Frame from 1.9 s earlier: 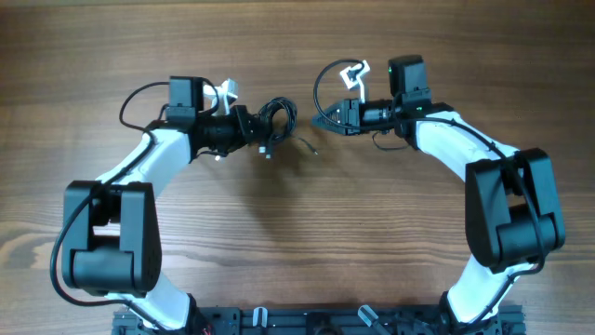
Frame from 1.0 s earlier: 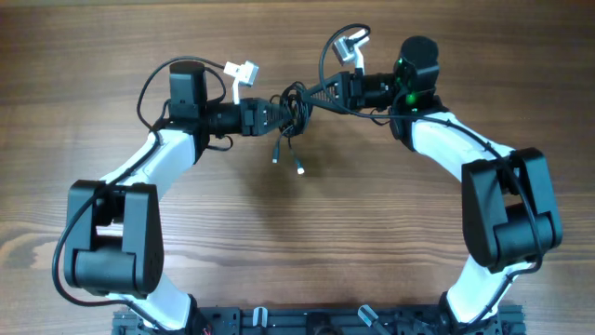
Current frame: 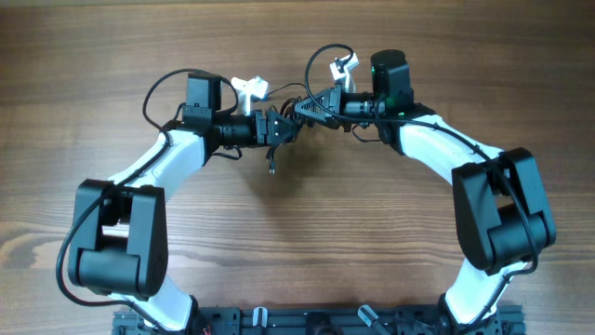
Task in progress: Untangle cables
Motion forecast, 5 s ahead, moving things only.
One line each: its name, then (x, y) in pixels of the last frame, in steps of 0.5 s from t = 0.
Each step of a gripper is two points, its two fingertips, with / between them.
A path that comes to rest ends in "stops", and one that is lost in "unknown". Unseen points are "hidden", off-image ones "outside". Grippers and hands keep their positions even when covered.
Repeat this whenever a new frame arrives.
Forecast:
black cable bundle: (285, 121) (281, 124) (277, 127) (278, 131) (283, 136) (287, 141) (282, 148) (242, 91) (246, 117) (255, 139) (258, 141)
single black cable: (289, 116) (284, 120) (279, 124) (280, 129) (284, 134) (288, 139) (287, 147) (245, 89) (251, 114) (263, 137) (271, 142)
robot's left gripper: (288, 131)/(300, 129) (275, 126)/(275, 126) (280, 130)/(280, 130) (274, 128)/(274, 128) (281, 132)/(281, 132) (278, 136)/(278, 136) (256, 149)/(256, 149) (226, 78)/(228, 78) (247, 116)/(252, 115) (210, 134)/(250, 121) (242, 131)/(242, 131)
robot's right gripper: (296, 110)/(296, 110) (291, 111)/(296, 117) (282, 121)/(285, 122) (280, 126)/(283, 126) (280, 123)/(282, 123) (312, 114)/(312, 114) (349, 124)/(349, 124) (392, 70)/(405, 69) (345, 90)/(373, 88) (342, 96)/(363, 96) (336, 102)/(336, 102)

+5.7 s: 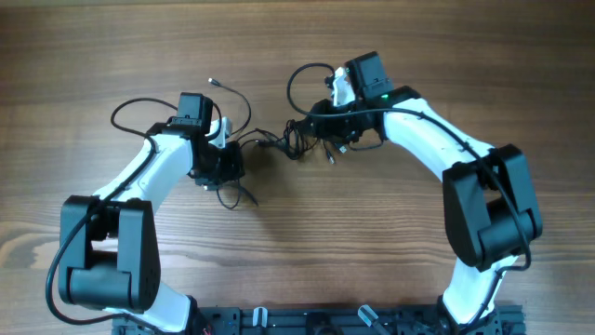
black cable bundle: (262, 144) (265, 139) (267, 133) (271, 130) (268, 139) (258, 149) (257, 148) (252, 144) (252, 140) (260, 139) (270, 139)
single black cable: (282, 149) (276, 145) (271, 142) (268, 140) (265, 148) (255, 156) (255, 154) (254, 154) (251, 150) (260, 149) (270, 149)
robot's left gripper: (240, 174)/(244, 173) (198, 144)/(242, 134) (283, 126)/(311, 121) (296, 101)/(297, 101) (294, 105)/(294, 105) (271, 100)/(281, 99) (212, 137)/(235, 126) (217, 142)/(238, 132) (251, 114)/(267, 106) (289, 121)/(296, 119) (297, 136)/(313, 139)
robot's right gripper: (300, 129)/(313, 133) (297, 114)/(316, 115) (347, 116)/(368, 124) (357, 84)/(362, 92) (314, 109)/(314, 109) (289, 121)/(298, 122) (258, 110)/(272, 104) (277, 116)/(278, 116) (276, 108)/(276, 108) (308, 114)/(308, 115) (311, 114)/(312, 114)

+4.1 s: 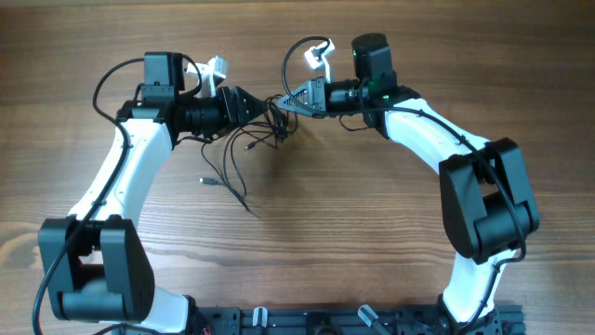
black cable bundle: (252, 140) (263, 139) (271, 140) (273, 143) (275, 145) (276, 144) (275, 141) (239, 132) (221, 131) stops
single black cable: (251, 149) (263, 149) (270, 150) (272, 151) (274, 153) (274, 151) (274, 148) (238, 143) (218, 145) stops
robot's left gripper: (254, 115)/(267, 107) (296, 131)/(306, 130) (298, 134)/(315, 137) (296, 120)/(296, 121) (238, 83)/(240, 84) (253, 137)/(284, 136) (275, 150)/(275, 150) (217, 108)/(218, 108) (189, 138)/(206, 126) (183, 125)/(225, 108) (238, 119)/(253, 116)
robot's right gripper: (278, 105)/(278, 105) (310, 114)/(310, 114) (311, 114)/(312, 114) (315, 116)/(315, 116) (324, 115)/(325, 115) (328, 102)/(347, 110) (317, 152)/(318, 152) (367, 112)/(367, 112) (395, 115)/(397, 116) (364, 118)/(376, 123) (368, 119)/(371, 121)

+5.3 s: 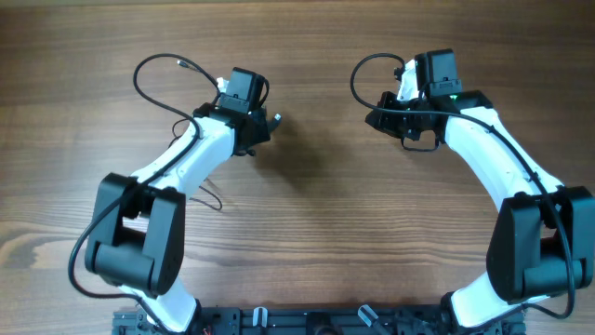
black cable bundle: (222, 133) (224, 133) (227, 133) (238, 133) (238, 133) (238, 133) (242, 133) (255, 135) (266, 140) (264, 180) (259, 193)
single black cable: (218, 149) (220, 149) (223, 149) (234, 150) (234, 150) (235, 150) (238, 150) (248, 151) (259, 161) (253, 192) (251, 203)
robot's left gripper: (239, 131)/(261, 126) (268, 131)/(280, 128) (263, 133)/(276, 129) (251, 136)/(266, 136) (252, 143)/(263, 146) (257, 145)/(266, 148) (263, 123)/(264, 123) (283, 103)/(283, 103) (246, 107)/(246, 107) (297, 144)/(298, 146) (253, 157)/(276, 161)
robot's right gripper: (368, 119)/(372, 121) (368, 119)/(372, 121) (367, 118)/(372, 120) (367, 118)/(372, 120) (367, 117)/(372, 119) (367, 117)/(372, 119) (355, 112)/(367, 118) (298, 127)/(313, 128) (322, 107)/(333, 110) (288, 118)/(294, 117) (298, 138)/(312, 134)

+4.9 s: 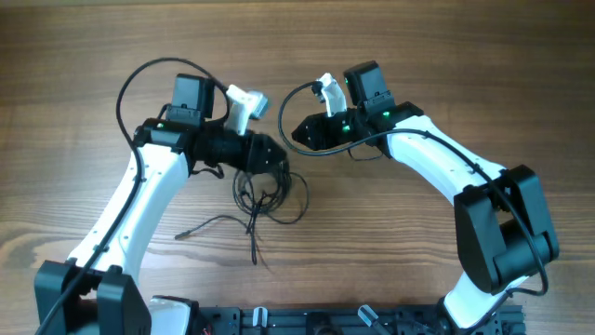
black cable bundle: (259, 194) (259, 190) (266, 168) (267, 165) (268, 161) (267, 158) (266, 152) (263, 146) (259, 134) (260, 119) (277, 112)
single black cable: (251, 204) (251, 201) (261, 196) (265, 196) (270, 195) (271, 194) (273, 187) (278, 170) (280, 127) (299, 79) (324, 70)
robot's left gripper: (267, 150)/(286, 156) (231, 189)/(249, 183) (267, 135)/(267, 135) (272, 123)/(272, 123) (253, 165)/(253, 165) (246, 149)/(246, 149) (229, 150)/(248, 147) (256, 128)/(258, 127) (244, 143)/(248, 142) (223, 151)/(228, 150) (264, 130)/(273, 128)
robot's right gripper: (294, 137)/(308, 133) (299, 139)/(315, 135) (310, 131)/(324, 129) (327, 111)/(333, 111) (307, 135)/(318, 135) (288, 161)/(303, 159) (293, 166)/(294, 166) (270, 111)/(270, 111) (270, 60)/(271, 60) outside outside

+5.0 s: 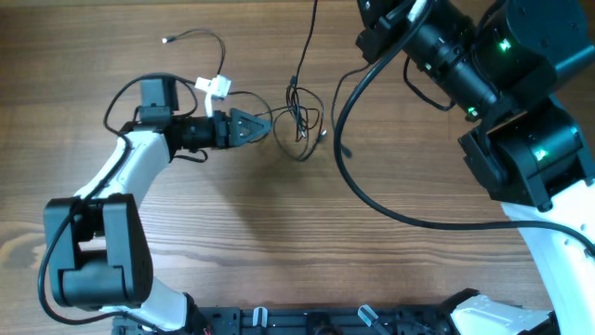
black cable bundle: (277, 112) (272, 104) (266, 100) (277, 113) (288, 125) (293, 130) stops
single black cable: (324, 70) (310, 74) (324, 49) (402, 64) (479, 78) (516, 100) (526, 128) (527, 138) (525, 139) (524, 139) (513, 130)
robot's left gripper: (264, 130)/(273, 128) (272, 135)/(297, 129) (252, 149)/(275, 141) (251, 147)/(280, 136) (237, 110)/(274, 100) stops
robot's right gripper: outside outside outside outside outside (565, 125)/(565, 126) (573, 124)/outside (541, 102)/(547, 107) (479, 171)/(479, 171) (481, 160)/(482, 160) (475, 189)/(475, 190)

